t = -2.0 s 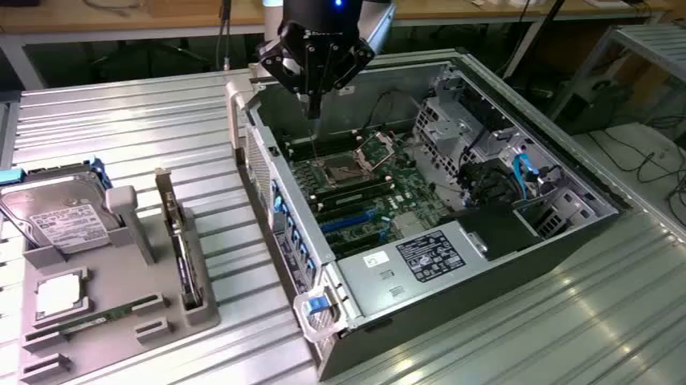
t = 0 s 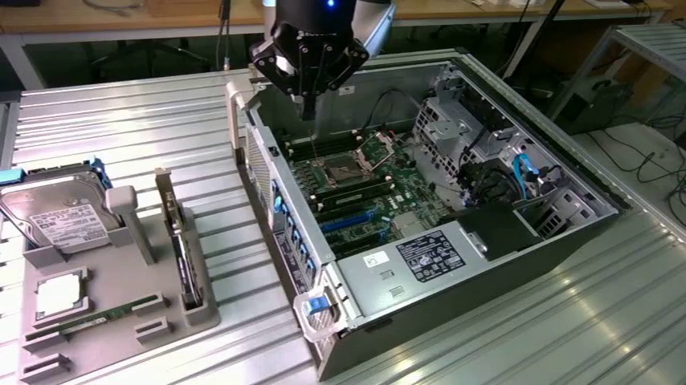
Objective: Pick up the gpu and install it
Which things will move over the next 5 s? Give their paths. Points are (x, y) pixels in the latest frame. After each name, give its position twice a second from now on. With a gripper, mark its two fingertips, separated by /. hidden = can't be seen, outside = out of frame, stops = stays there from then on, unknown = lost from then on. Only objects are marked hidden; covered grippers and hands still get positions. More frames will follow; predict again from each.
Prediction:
gripper: (307, 116)/(306, 116) (305, 116)/(305, 116) (305, 116)/(304, 116) (304, 116)/(303, 116) (303, 116)/(302, 116) (301, 117)/(301, 117) (300, 117)/(299, 117) (298, 118)/(297, 118) (297, 118)/(296, 118) (281, 126)/(281, 126) (273, 135)/(272, 135)

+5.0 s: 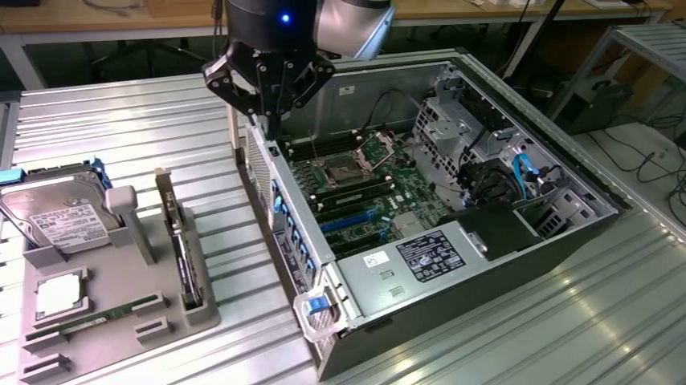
gripper: (273, 135)/(272, 135) (269, 137)/(268, 137) (265, 140)/(264, 140) (262, 142)/(261, 142) (257, 145)/(256, 145) (253, 146)/(253, 147) (250, 148)/(250, 149) (247, 151)/(246, 151) (243, 153)/(243, 153) (240, 155)/(239, 155) (236, 158)/(236, 158)

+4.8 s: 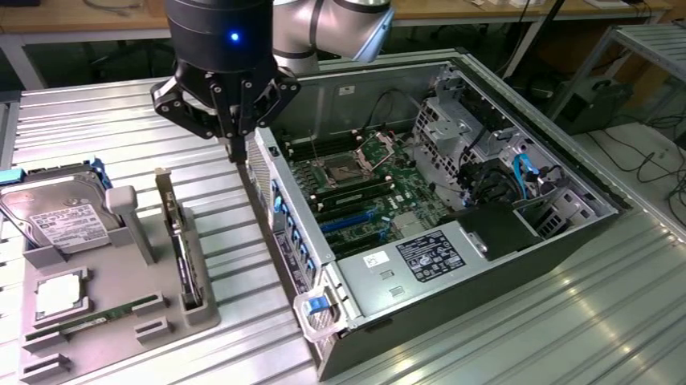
gripper: (238, 157)/(237, 157) (234, 159)/(234, 159) (231, 161)/(230, 161) (227, 164)/(226, 164) (221, 168)/(221, 168) (215, 171)/(215, 172) (209, 173)/(208, 173) (204, 173)/(203, 173) (196, 173)/(196, 173) (187, 174)/(187, 174) (177, 176)/(176, 176)

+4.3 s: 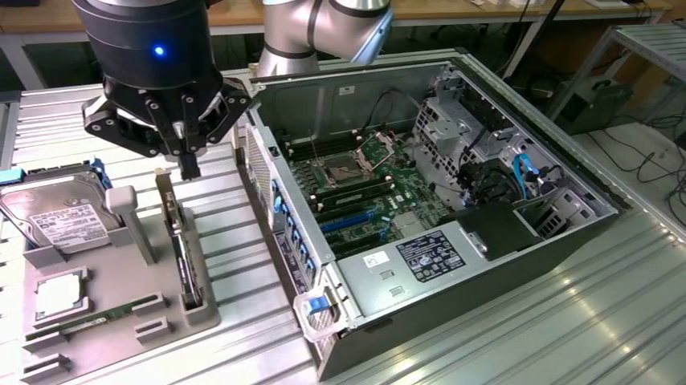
gripper: (191, 173)/(190, 173) (181, 175)/(181, 175) (170, 177)/(170, 177) (161, 179)/(160, 179) (155, 181)/(154, 181) (149, 182)/(149, 182) (149, 182)/(149, 182) (149, 182)/(149, 182) (150, 182)/(148, 182) (162, 178)/(135, 185) (174, 174)/(121, 187)

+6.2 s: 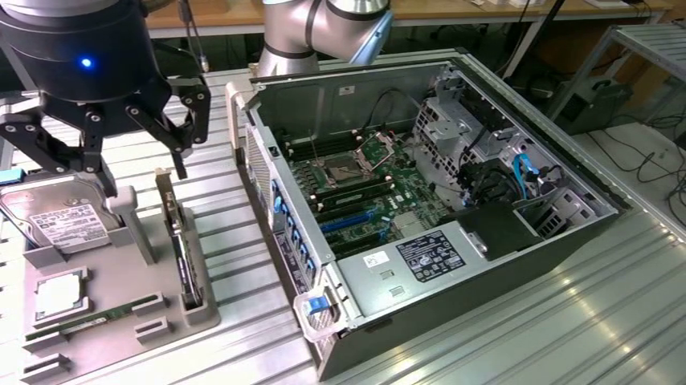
gripper: (179, 174)/(117, 190) (180, 177)/(119, 193) (181, 180)/(120, 195) (181, 181)/(121, 197) (182, 183)/(122, 199) (182, 185)/(123, 201) (183, 188)/(124, 204) (184, 191)/(125, 206) (184, 193)/(127, 208) stops

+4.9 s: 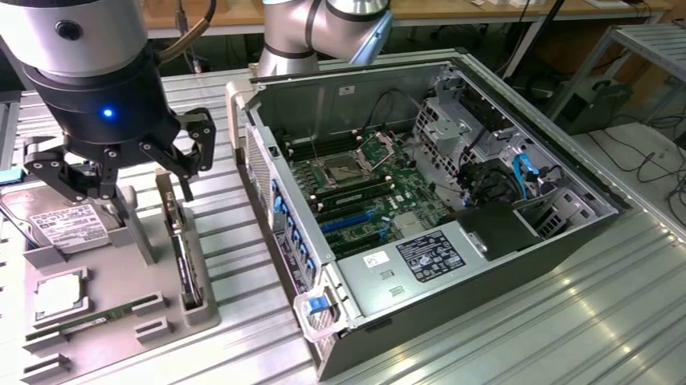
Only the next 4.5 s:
gripper: (186, 197)/(129, 212) (187, 199)/(130, 214) (188, 204)/(132, 219) (189, 209)/(135, 225) (191, 215)/(138, 230) (192, 219)/(140, 235) (194, 225)/(143, 241) (195, 230)/(145, 245) (196, 234)/(147, 250) (198, 240)/(150, 255)

